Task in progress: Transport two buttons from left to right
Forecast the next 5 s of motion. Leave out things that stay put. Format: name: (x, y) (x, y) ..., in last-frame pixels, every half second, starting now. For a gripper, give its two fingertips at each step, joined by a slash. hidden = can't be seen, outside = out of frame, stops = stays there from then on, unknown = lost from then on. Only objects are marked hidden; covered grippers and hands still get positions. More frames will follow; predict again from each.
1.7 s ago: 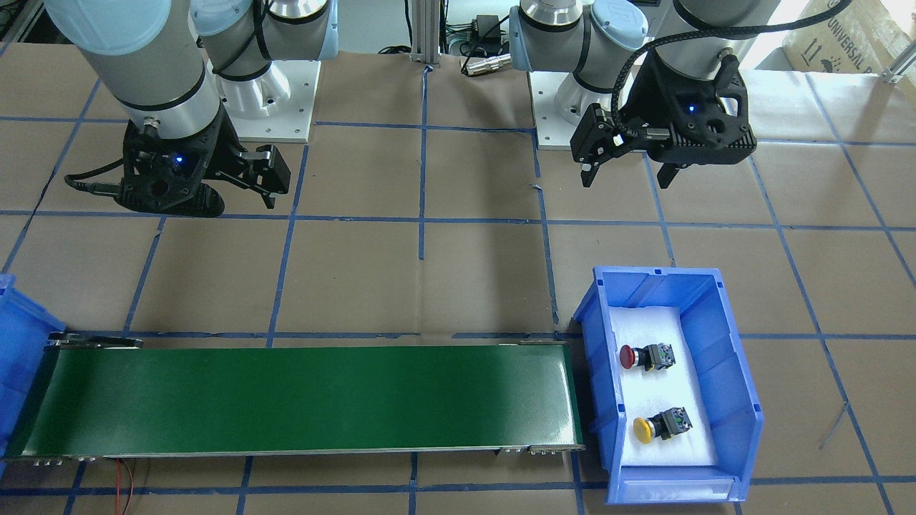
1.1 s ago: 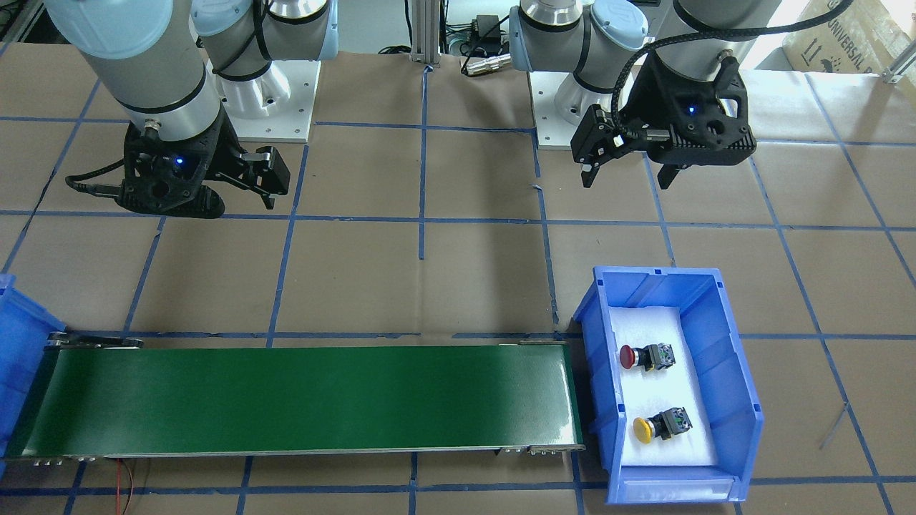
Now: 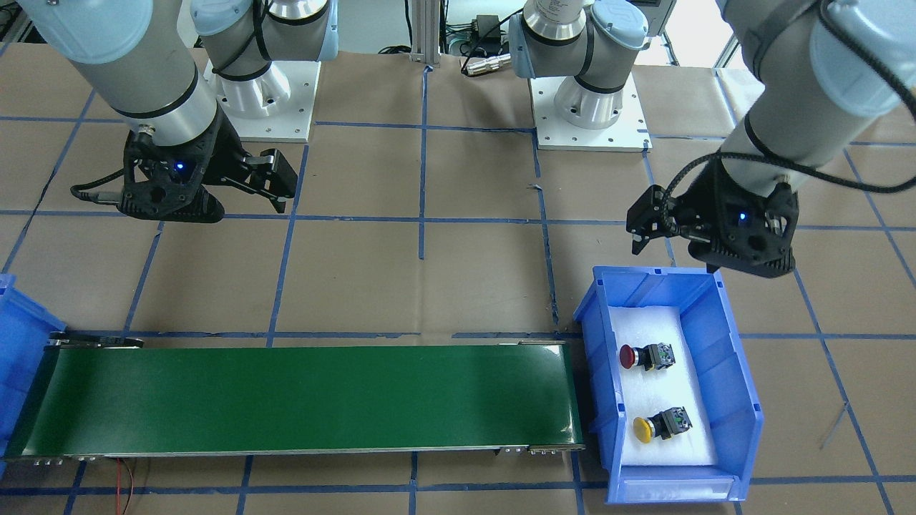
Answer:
red push button: (647, 356) (647, 356) (647, 356) (648, 356) (656, 354) (664, 351) (636, 358) (589, 369) (541, 380) (521, 384) (507, 386)
robot's left gripper: (702, 265)/(635, 248) (697, 347)/(640, 311) (684, 379)/(644, 332) (672, 385)/(640, 338) (662, 381)/(637, 344) (665, 371)/(651, 351) (685, 338)/(664, 320) (627, 343)/(601, 332) (540, 374)/(515, 371) (513, 391)/(489, 392) (506, 385)/(482, 388)

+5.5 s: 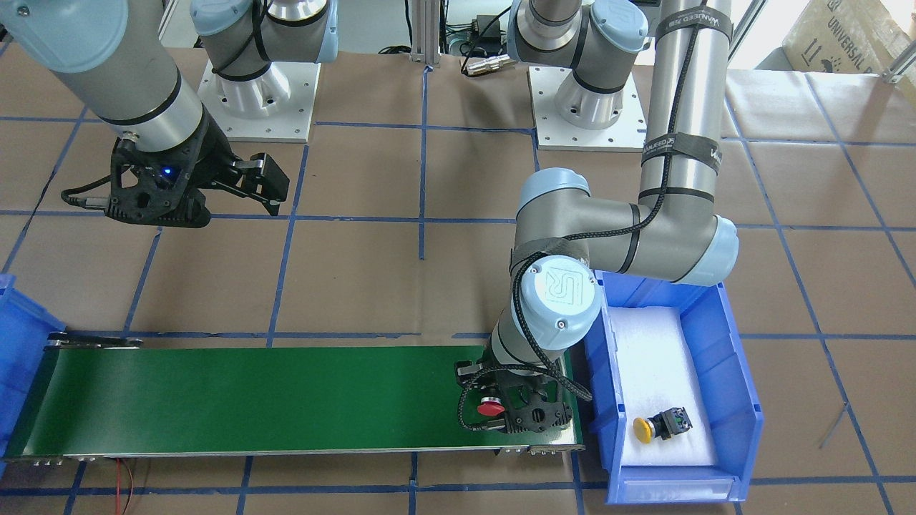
red push button: (492, 388) (482, 388) (472, 388) (462, 388) (454, 388) (445, 388) (437, 388) (431, 388) (423, 388) (412, 388) (402, 389)
yellow push button: (663, 425) (663, 425) (663, 425) (663, 425) (663, 425) (663, 425) (663, 425) (663, 425) (653, 416) (627, 391) (601, 367)
robot's left gripper: (513, 379)/(474, 385) (551, 350)/(489, 352) (630, 340)/(566, 327) (701, 378)/(640, 341) (710, 425)/(665, 372) (701, 464)/(667, 407) (689, 462)/(659, 409) (680, 453)/(655, 407) (677, 425)/(662, 403) (691, 371)/(667, 353) (623, 355)/(596, 345)

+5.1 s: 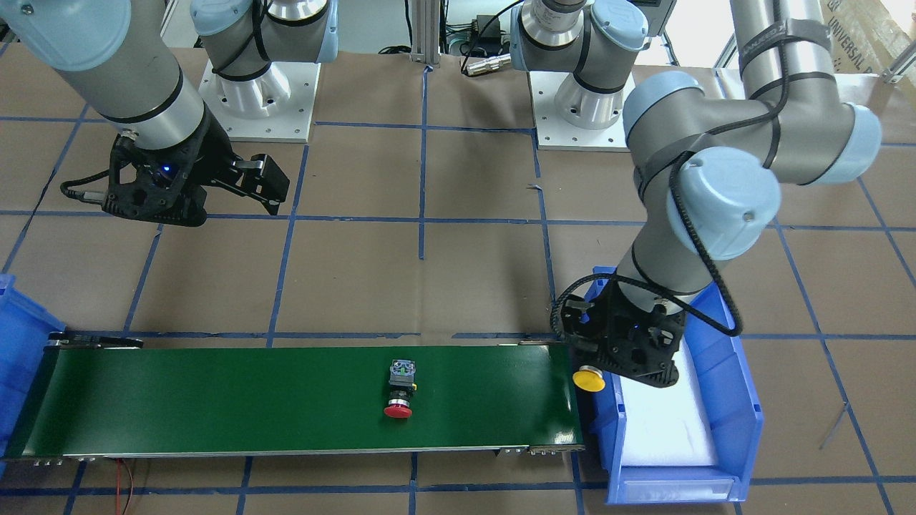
red push button: (401, 389) (392, 389) (382, 389) (373, 389) (363, 390) (353, 391) (345, 391) (336, 391) (326, 391) (317, 391) (308, 391)
yellow push button: (597, 363) (572, 375) (548, 386) (523, 398) (513, 399) (504, 399) (496, 399) (488, 399) (478, 399) (469, 399) (460, 400)
robot's left gripper: (608, 358)/(581, 349) (547, 375)/(521, 373) (542, 389)/(516, 388) (551, 388)/(508, 387) (573, 321)/(510, 319) (599, 162)/(532, 157) (614, 153)/(549, 151) (616, 194)/(550, 192) (617, 211)/(549, 207) (612, 172)/(542, 165) (621, 185)/(552, 179)
robot's right gripper: (275, 210)/(208, 202) (275, 210)/(208, 202) (275, 210)/(208, 202) (274, 210)/(207, 202) (274, 210)/(207, 202) (274, 210)/(207, 202) (273, 211)/(206, 203) (268, 217)/(200, 208) (265, 226)/(196, 218) (260, 259)/(190, 251) (269, 316)/(203, 309)

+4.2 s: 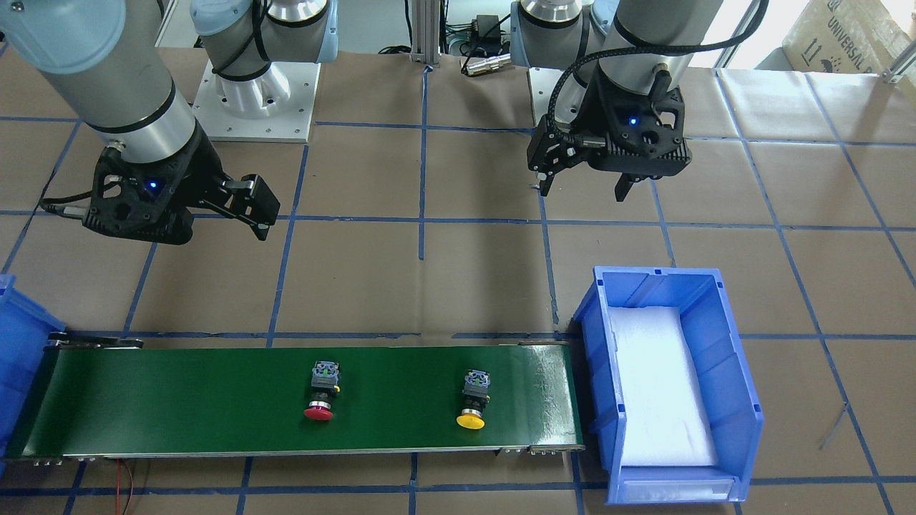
red push button: (322, 391) (313, 391) (304, 391) (294, 392) (284, 392) (275, 392) (258, 391) (236, 389) (214, 387) hidden hidden
yellow push button: (474, 399) (465, 400) (455, 400) (446, 401) (437, 401) (427, 401) (418, 401) (409, 401) (401, 401) (391, 401) (382, 402)
robot's left gripper: (613, 197)/(545, 192) (615, 171)/(546, 164) (625, 200)/(557, 195) (643, 229)/(576, 229) (641, 197)/(573, 196) (641, 176)/(571, 174) (636, 162)/(566, 158) (645, 151)/(573, 147) (642, 145)/(570, 141) (640, 146)/(568, 141) (637, 151)/(566, 146)
robot's right gripper: (263, 235)/(194, 227) (262, 286)/(193, 278) (276, 337)/(212, 330) (287, 363)/(227, 357) (291, 369)/(232, 362) (294, 373)/(235, 366) (301, 376)/(244, 370) (280, 377)/(248, 373) (246, 370)/(218, 367) (149, 349)/(118, 348) (23, 331)/outside

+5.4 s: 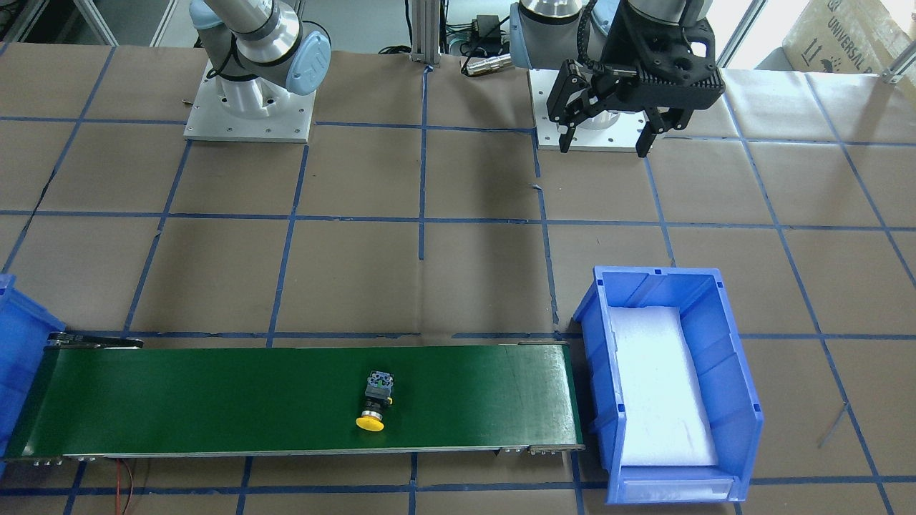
yellow push button: (375, 402) (367, 402) (358, 402) (349, 402) (340, 402) (330, 402) (319, 402) (309, 402) (302, 403) (294, 403) (288, 404)
robot's left gripper: (635, 154)/(565, 150) (643, 159)/(571, 155) (647, 165)/(574, 162) (646, 161)/(574, 157) (647, 161)/(574, 158) (649, 162)/(577, 159) (646, 168)/(574, 165) (649, 165)/(576, 162) stops
robot's right gripper: outside outside outside outside outside outside (146, 378)/(72, 383) (268, 369)/(198, 372) (322, 384)/(257, 385) (325, 378)/(264, 379) (310, 384)/(277, 384)

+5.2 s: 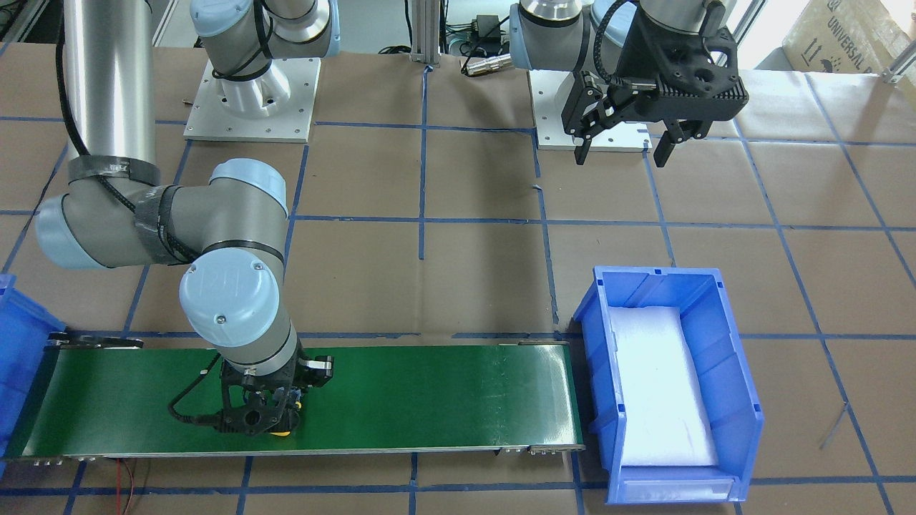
robot's right gripper: (300, 388)/(273, 388) (251, 394)/(219, 395) (47, 400)/(9, 403) outside outside outside outside outside outside outside (133, 323)/(52, 330)

